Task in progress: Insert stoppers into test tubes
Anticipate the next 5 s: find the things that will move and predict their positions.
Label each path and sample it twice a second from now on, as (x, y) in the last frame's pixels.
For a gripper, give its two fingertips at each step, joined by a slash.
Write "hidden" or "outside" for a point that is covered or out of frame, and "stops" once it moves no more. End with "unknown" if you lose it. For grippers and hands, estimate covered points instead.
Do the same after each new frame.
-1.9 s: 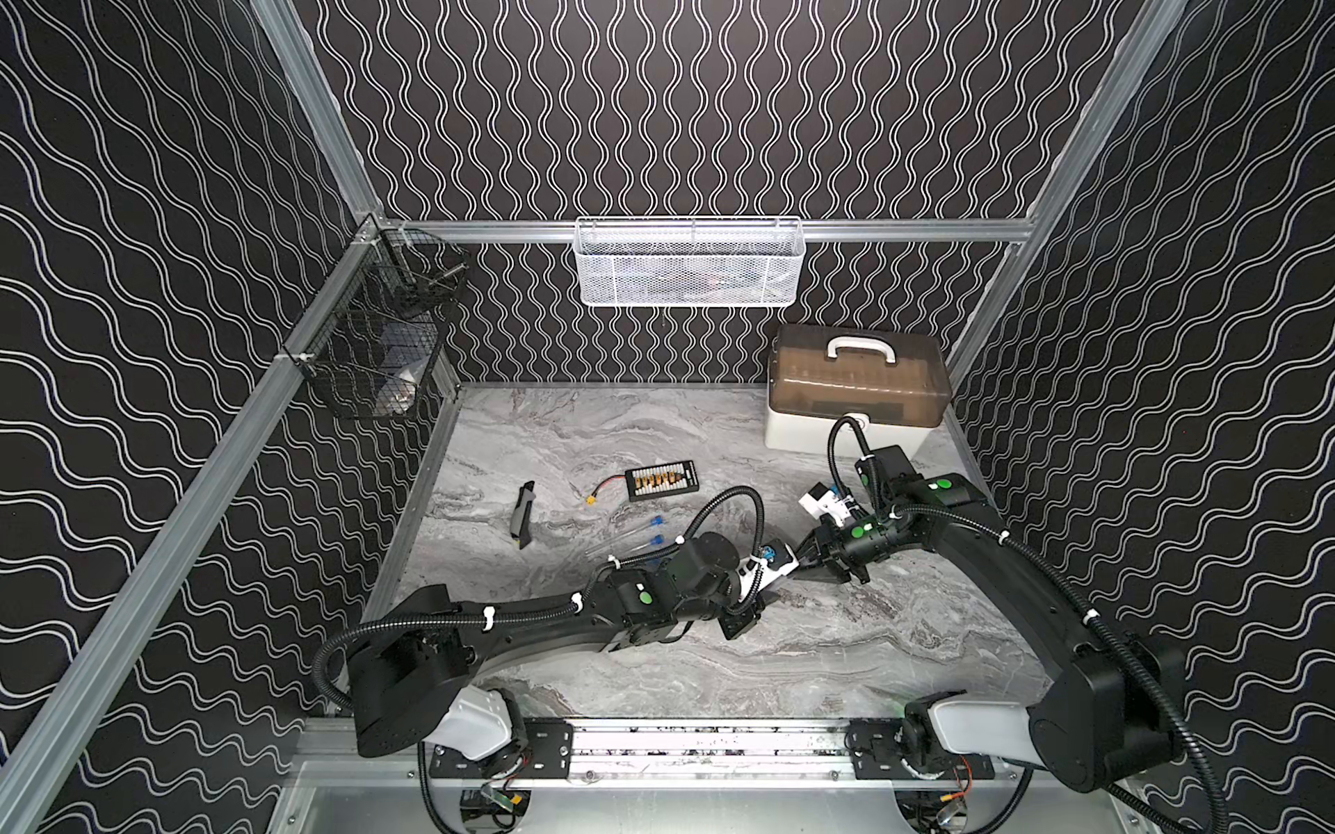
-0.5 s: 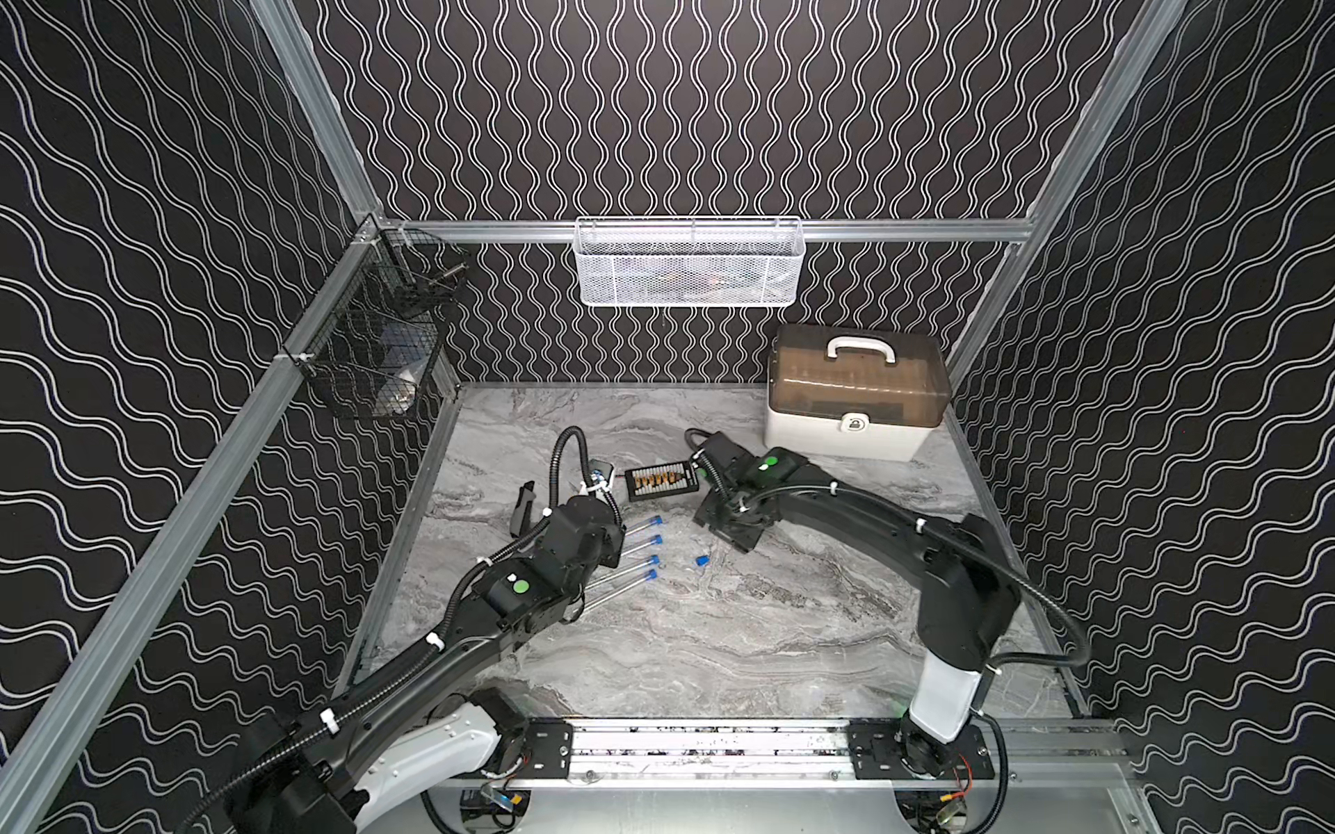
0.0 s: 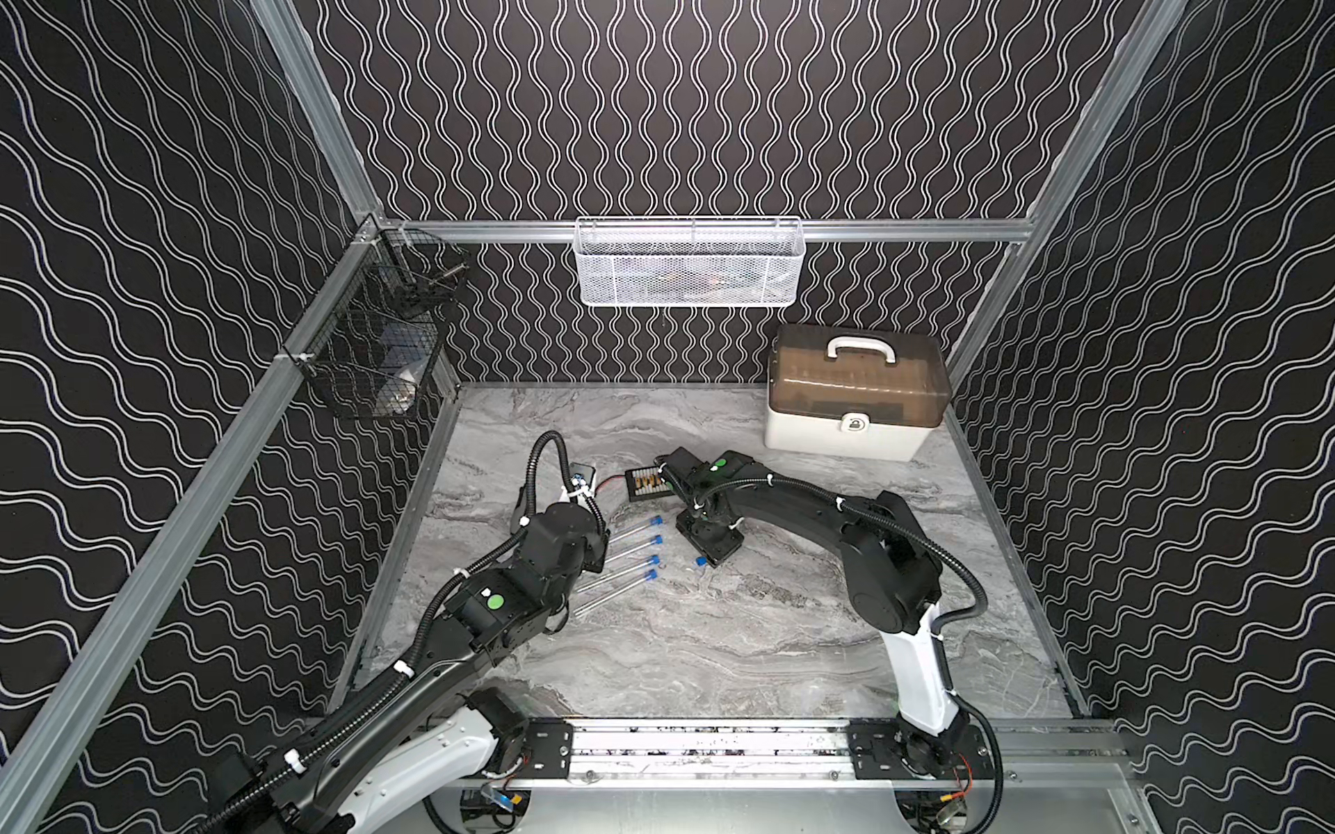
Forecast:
small blue stopper: (701, 559) hidden hidden hidden hidden (747, 582) hidden hidden (741, 599) stops
robot's left gripper: (582, 507)/(590, 509) (585, 509)/(594, 511) (588, 510)/(596, 512) (590, 509)/(598, 511) (596, 528)/(603, 531) (607, 542)/(613, 546) stops
robot's right gripper: (695, 539)/(715, 561) (695, 553)/(708, 568) (699, 563)/(706, 570) (726, 537)/(731, 540) (749, 563)/(753, 560) (740, 591)/(741, 586) (737, 600)/(739, 588) (740, 604)/(742, 589) stops

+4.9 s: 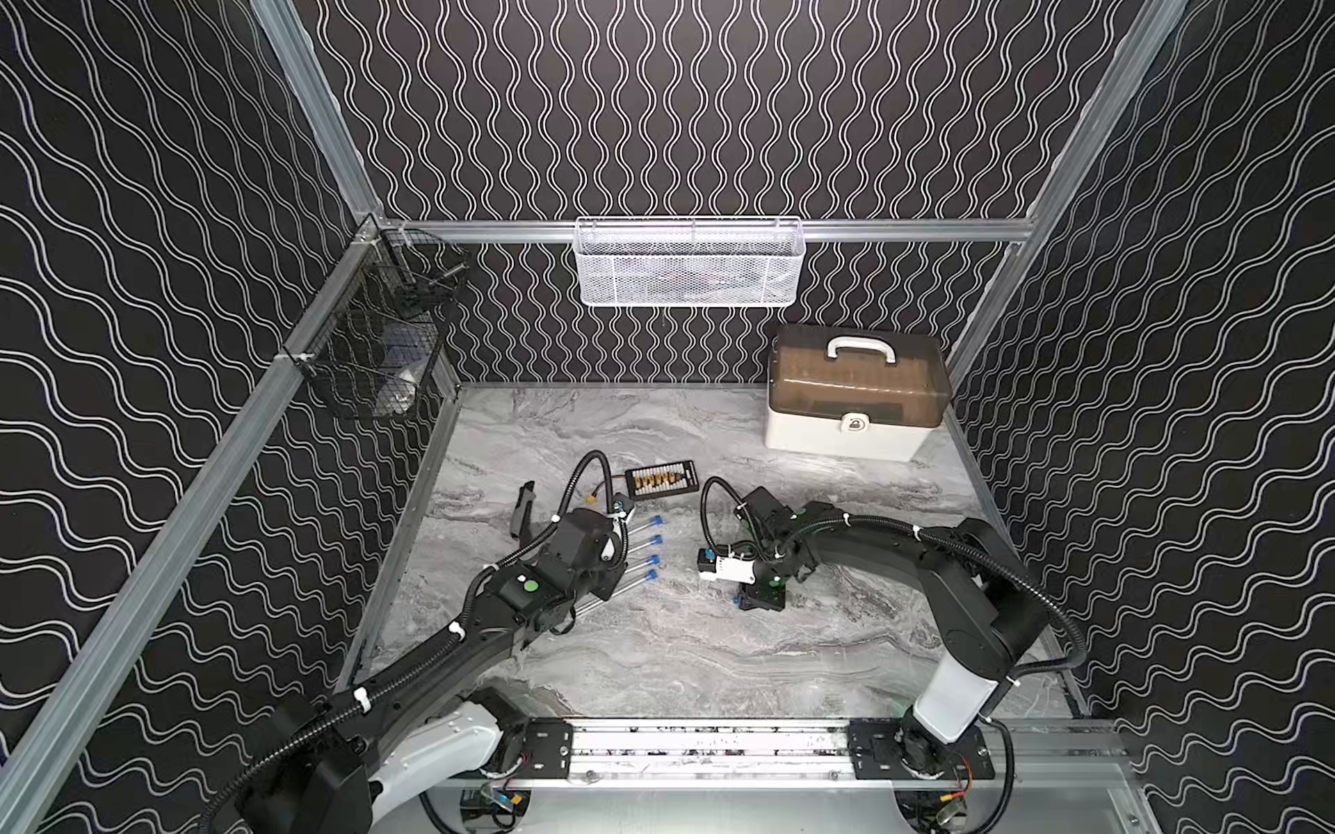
small blue stopper: (743, 603) (745, 591) (746, 580) (736, 583) (725, 588) (721, 588) (720, 588) (720, 588) (731, 593) (738, 594) hidden
robot's left gripper: (606, 544)/(613, 548) (606, 544)/(612, 548) (634, 561)/(637, 569) (664, 579)/(664, 587) (673, 580)/(674, 589) (675, 581)/(675, 589) (675, 577)/(675, 586) (675, 578)/(676, 586) (687, 581)/(687, 590) (684, 596)/(683, 604) (696, 585)/(700, 592)
robot's right gripper: (743, 608)/(744, 596) (742, 607)/(742, 602) (750, 590)/(751, 586) (738, 587)/(739, 583) (730, 592)/(731, 588) (726, 590)/(728, 586) (722, 590)/(723, 586) (717, 585)/(718, 581) (713, 584)/(715, 572) (763, 556)/(775, 543) (799, 519)/(819, 517)

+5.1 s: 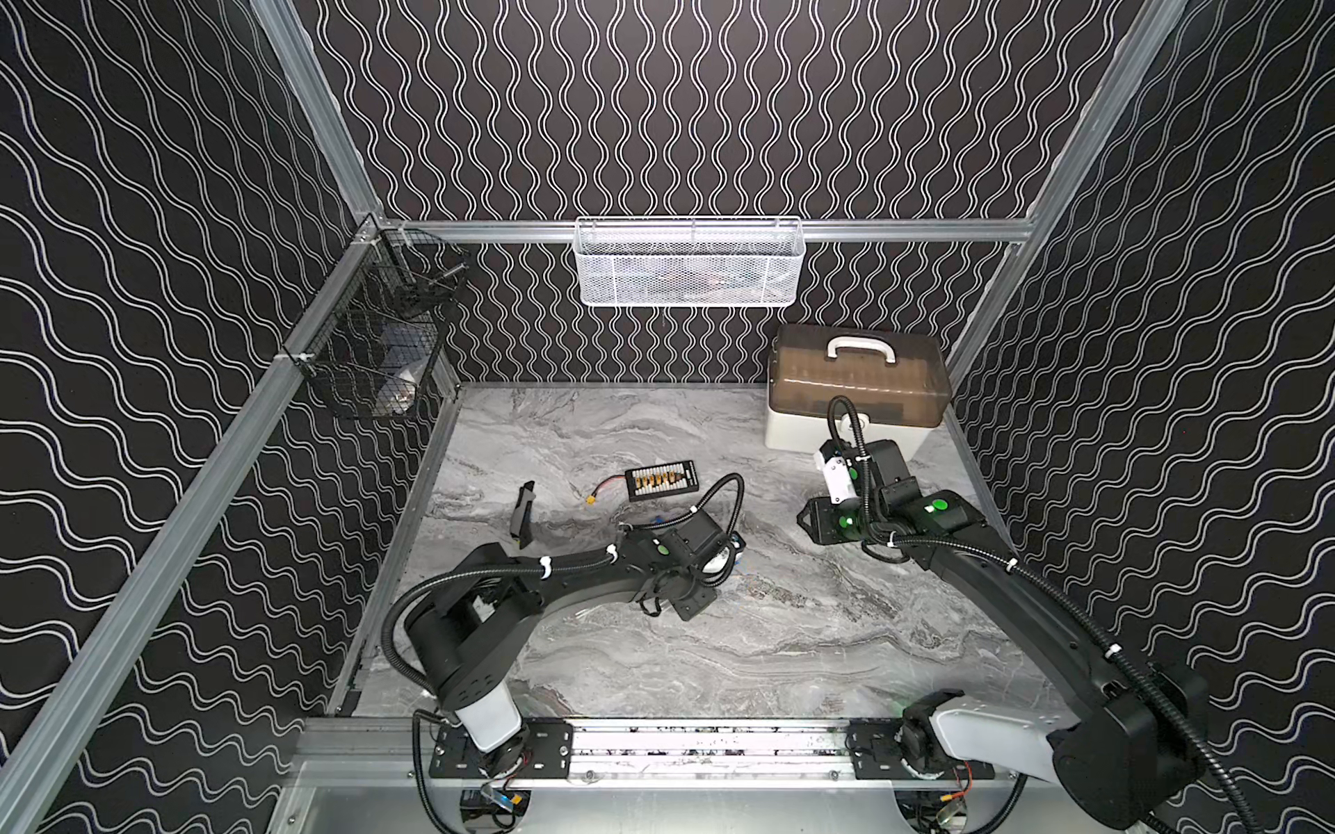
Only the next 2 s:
robot's left gripper: (693, 586)/(698, 592) (698, 571)/(707, 582) (684, 527)/(710, 551) (505, 512)/(557, 512) (524, 518)/(572, 518)
robot's right gripper: (800, 519)/(821, 518) (809, 517)/(831, 516) (825, 510)/(855, 511) (868, 518)/(909, 528) (870, 500)/(915, 514)

